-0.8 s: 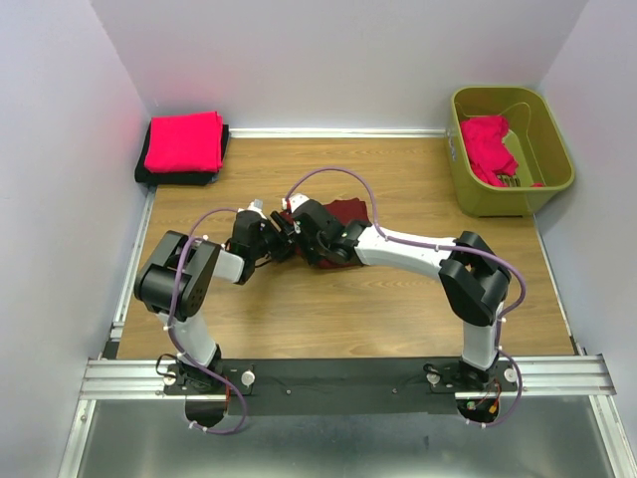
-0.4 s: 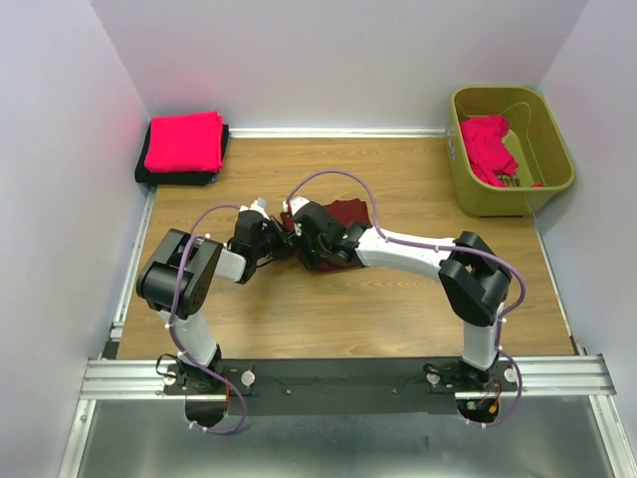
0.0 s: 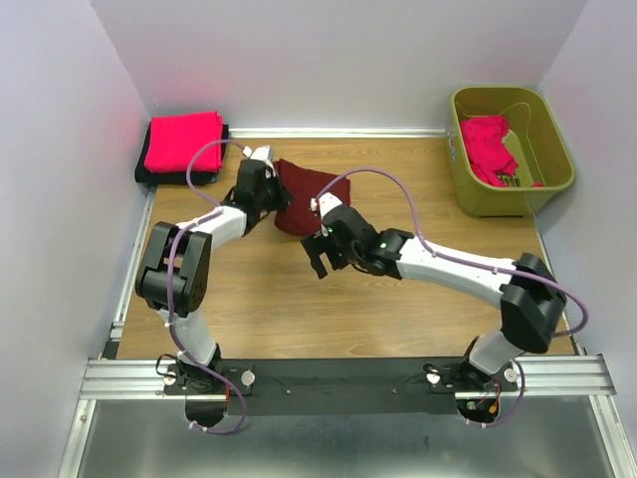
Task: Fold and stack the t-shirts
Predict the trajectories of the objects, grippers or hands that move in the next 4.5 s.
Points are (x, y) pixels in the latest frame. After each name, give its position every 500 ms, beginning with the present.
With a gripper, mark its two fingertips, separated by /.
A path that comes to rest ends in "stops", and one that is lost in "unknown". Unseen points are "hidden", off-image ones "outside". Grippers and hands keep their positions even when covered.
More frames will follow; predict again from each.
dark red t-shirt: (311, 199) (269, 166) (219, 141) (191, 134) (183, 137) stops
robot's left gripper: (289, 196)/(289, 196) (248, 151)/(248, 151) (200, 123)/(200, 123) (155, 124)/(155, 124) (143, 129)/(147, 129) (115, 120)/(141, 116) (134, 108)/(168, 99) (100, 205)/(144, 186) (121, 249)/(158, 231) (129, 249)/(164, 231)
robot's right gripper: (313, 263)/(339, 246) (346, 275)/(373, 258) (339, 272)/(365, 252) (340, 276)/(365, 256) (342, 280)/(367, 259) (355, 259)/(383, 244) (431, 195)/(468, 201) (498, 205)/(535, 223) (499, 226)/(537, 243) (501, 227)/(539, 242)

